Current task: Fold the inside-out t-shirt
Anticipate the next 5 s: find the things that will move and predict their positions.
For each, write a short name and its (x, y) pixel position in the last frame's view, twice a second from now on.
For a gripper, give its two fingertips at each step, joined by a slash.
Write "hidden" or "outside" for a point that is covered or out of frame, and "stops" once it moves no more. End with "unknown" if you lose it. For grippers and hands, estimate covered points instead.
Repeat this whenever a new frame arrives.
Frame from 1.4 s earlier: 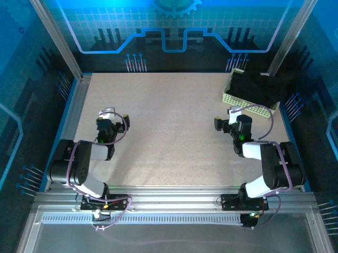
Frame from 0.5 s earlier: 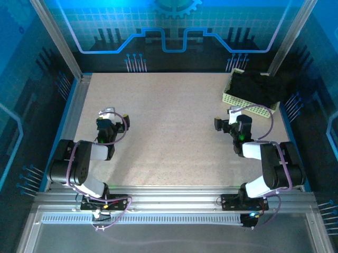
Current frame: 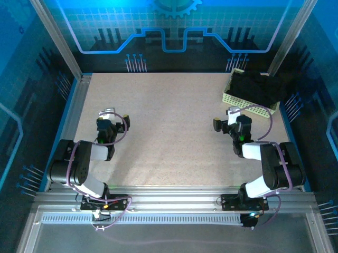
black t-shirt: (256, 89) (256, 89) (256, 89) (256, 89) (256, 89) (255, 87) (244, 83) (241, 81) (242, 71) (226, 73) (193, 97)
light green plastic basket: (253, 93) (253, 93) (253, 93) (253, 93) (253, 93) (252, 92) (241, 88) (239, 89) (233, 96) (230, 101) (230, 102)
robot's left gripper: (106, 117)/(124, 116) (103, 109)/(122, 107) (95, 126)/(109, 114) (107, 135)/(122, 125) (110, 134)/(125, 126) (113, 134)/(128, 126) (112, 133)/(128, 125) (111, 132)/(127, 124) stops
robot's right gripper: (217, 118)/(235, 115) (213, 113)/(233, 106) (231, 100)/(250, 105) (237, 83)/(256, 89) (245, 83)/(262, 88) (242, 88)/(253, 91) (233, 87)/(235, 87) (240, 71)/(242, 71) (256, 50)/(257, 50) (245, 34)/(248, 34) (191, 72)/(193, 71)

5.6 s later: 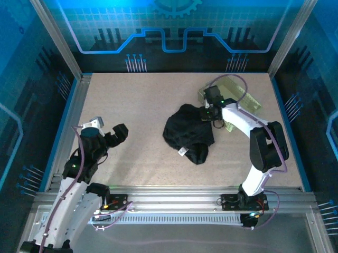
black t-shirt: (190, 132) (212, 124) (221, 113) (191, 120) (186, 123) (183, 126) (181, 129) (181, 125) (186, 136) (185, 141) (185, 139)
light green plastic basket: (230, 102) (243, 97) (252, 90) stops
robot's left gripper: (108, 134)/(124, 126) (108, 135)/(123, 127) (113, 136)/(128, 129) (128, 137)/(144, 133) (139, 136)/(157, 136) (148, 139)/(162, 139) (154, 141)/(159, 141) (148, 128)/(148, 128) (140, 116)/(141, 115) (133, 136)/(147, 133) (145, 137)/(150, 136)
robot's right gripper: (205, 116)/(206, 116) (231, 110)/(233, 111) (228, 93)/(230, 93) (176, 100)/(182, 99) (197, 113)/(212, 112) (212, 134)/(226, 139) (214, 137)/(217, 138) (225, 121)/(226, 121) (227, 106)/(228, 106) (220, 120)/(221, 120) (221, 124)/(222, 124)

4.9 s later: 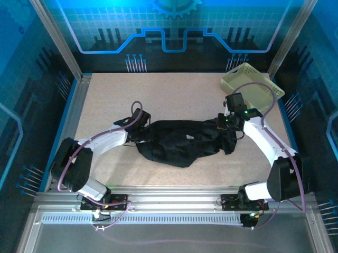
black t-shirt: (185, 141) (188, 130) (182, 105) (179, 104) (180, 107) (179, 125) (174, 143) (170, 142) (167, 142) (168, 134) (170, 126)
robot's left gripper: (143, 137)/(151, 136) (139, 115)/(139, 115) (90, 94)/(90, 94) (126, 96)/(126, 96) (78, 87)/(78, 87) (69, 74)/(70, 74) (125, 87)/(125, 87) (116, 83)/(127, 78) (135, 108)/(145, 105) (141, 104)/(149, 100) (146, 90)/(155, 85)
robot's right gripper: (221, 124)/(221, 124) (232, 108)/(233, 108) (278, 79)/(279, 79) (227, 89)/(227, 90) (278, 75)/(279, 75) (279, 64)/(280, 63) (214, 89)/(214, 89) (201, 71)/(215, 72) (191, 105)/(204, 105) (194, 98)/(204, 101) (203, 85)/(212, 89)

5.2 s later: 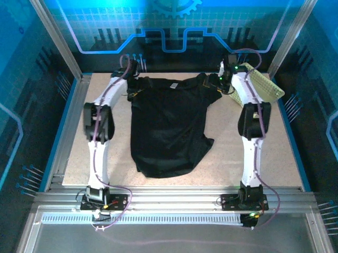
robot's left gripper: (137, 92)/(150, 86) (133, 136)/(150, 135) (136, 160)/(152, 161) (138, 162)/(154, 164) (143, 163)/(159, 169) (162, 154)/(179, 164) (164, 153)/(168, 155) (170, 140)/(170, 140) (172, 134)/(172, 134) (172, 134)/(172, 134) (175, 133)/(175, 134)
robot's right gripper: (206, 85)/(217, 89) (197, 130)/(211, 129) (195, 168)/(207, 167) (189, 168)/(196, 168) (190, 162)/(191, 162) (187, 154)/(188, 154) (190, 151)/(190, 151) (187, 163)/(197, 158) (170, 171)/(179, 163) (166, 158)/(174, 150) (164, 137)/(174, 131)

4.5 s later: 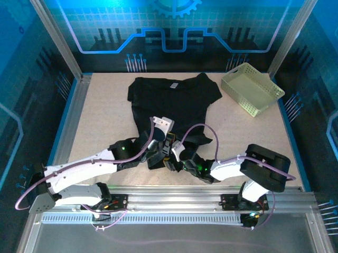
black t-shirt: (172, 119) (173, 117) (173, 117) (174, 120) (172, 116) (171, 109) (172, 107) (174, 109) (175, 113) (175, 119) (174, 126)
robot's left gripper: (172, 134)/(172, 134) (175, 133)/(175, 134) (181, 130)/(182, 131) (189, 122)/(189, 122) (191, 116)/(192, 116) (192, 109)/(193, 109) (194, 102)/(194, 103) (179, 98)/(179, 98) (171, 95)/(171, 95) (135, 85)/(136, 85) (138, 110)/(139, 110)
robot's right gripper: (166, 158)/(174, 151) (164, 137)/(174, 132) (165, 119)/(176, 117) (159, 108)/(173, 108) (154, 104)/(170, 106) (151, 102)/(167, 106) (160, 110)/(175, 114) (168, 116)/(183, 120) (176, 119)/(177, 120) (179, 130)/(179, 130) (175, 126)/(175, 126)

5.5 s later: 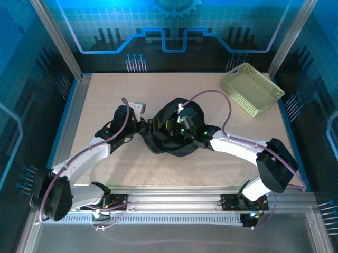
black t-shirt: (174, 128) (173, 129) (165, 137) (173, 136) (173, 137) (172, 137) (175, 138) (179, 139) (178, 138) (177, 137) (175, 137)
robot's left gripper: (143, 120)/(157, 122) (152, 118)/(164, 122) (156, 105)/(156, 105) (140, 125)/(150, 123) (153, 131)/(168, 134) (162, 141)/(166, 143) (145, 151)/(156, 154) (153, 129)/(167, 130) (164, 135)/(167, 135) (135, 107)/(135, 107) (144, 125)/(144, 125)
robot's right gripper: (169, 123)/(169, 123) (167, 125)/(167, 125) (160, 135)/(161, 135) (173, 118)/(174, 118) (170, 121)/(170, 121) (179, 113)/(179, 113) (183, 101)/(183, 101) (181, 120)/(181, 120) (185, 126)/(185, 125) (214, 112)/(215, 112) (201, 123)/(212, 123)

